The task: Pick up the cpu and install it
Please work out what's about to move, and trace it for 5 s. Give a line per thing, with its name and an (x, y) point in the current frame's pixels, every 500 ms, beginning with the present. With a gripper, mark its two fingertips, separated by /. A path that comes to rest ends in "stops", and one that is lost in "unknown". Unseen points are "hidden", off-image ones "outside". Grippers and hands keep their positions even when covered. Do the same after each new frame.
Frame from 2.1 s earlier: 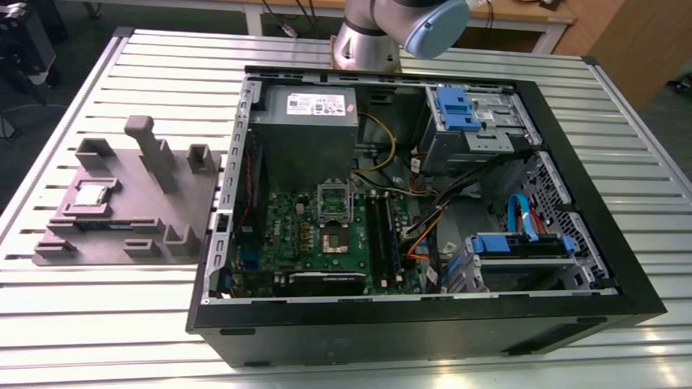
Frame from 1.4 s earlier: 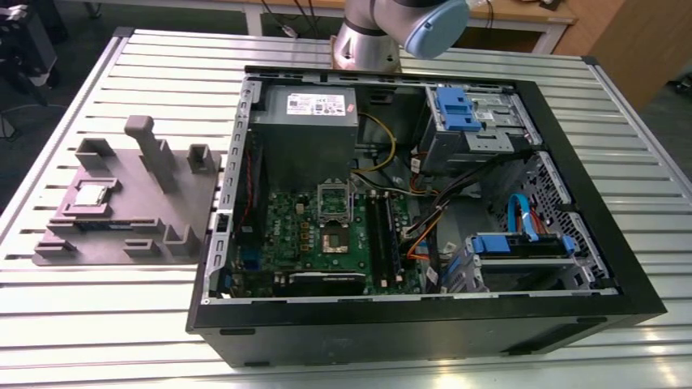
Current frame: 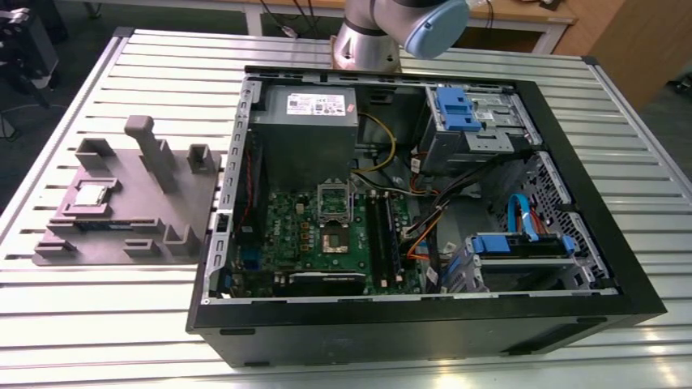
gripper: (54, 100)/outside (55, 101)/outside (55, 102)/outside (56, 102)/outside (56, 103)/outside (57, 104)/outside (58, 106)/(1, 106) (60, 109)/(3, 109) stops

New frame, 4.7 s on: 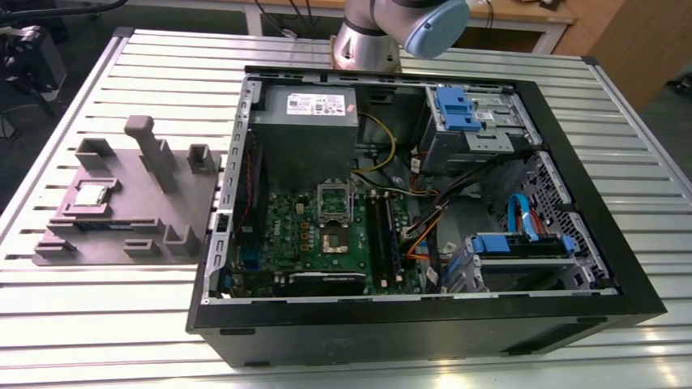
gripper: (62, 112)/(6, 112) (64, 114)/(8, 114) (64, 115)/(8, 115) (65, 115)/(9, 116) (65, 116)/(10, 116) (66, 117)/(10, 117) (66, 118)/(11, 118) (67, 119)/(11, 119) (68, 121)/(13, 121) stops

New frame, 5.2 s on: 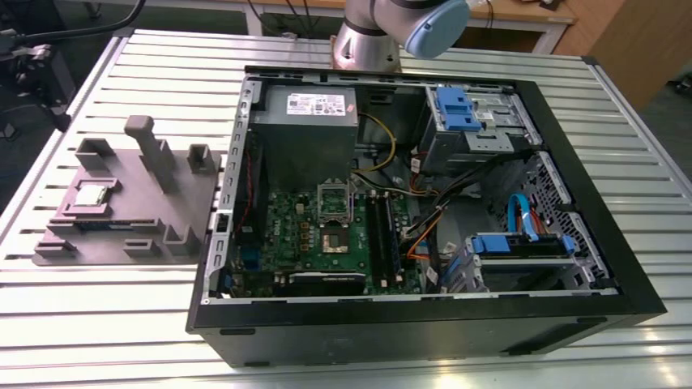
gripper: (70, 124)/(16, 125) (71, 125)/(16, 125) (71, 126)/(18, 127) (71, 126)/(18, 127) (72, 129)/(19, 129) (75, 136)/(22, 136) (80, 141)/(28, 141) (84, 147)/(33, 147) (88, 152)/(38, 153) (92, 157)/(43, 158) (94, 160)/(45, 161)

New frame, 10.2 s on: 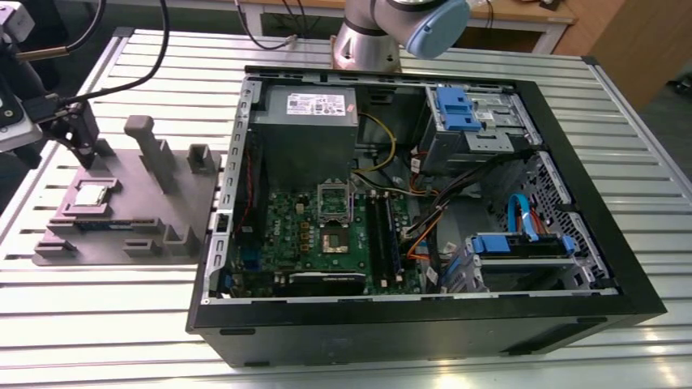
gripper: (94, 161)/(47, 162) (95, 163)/(49, 164) (98, 168)/(53, 169) (101, 172)/(56, 173) (103, 175)/(59, 176) (103, 175)/(59, 176) (103, 175)/(59, 176) (103, 175)/(59, 176) (104, 177)/(60, 177) (106, 179)/(63, 179) (109, 183)/(66, 183)

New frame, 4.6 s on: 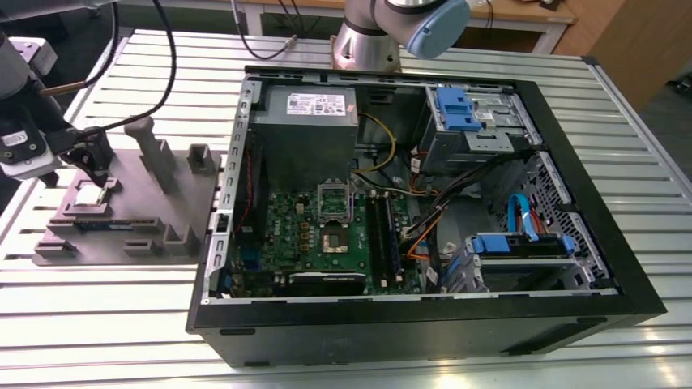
gripper: (107, 180)/(63, 180) (109, 184)/(67, 184) (112, 187)/(70, 187) stops

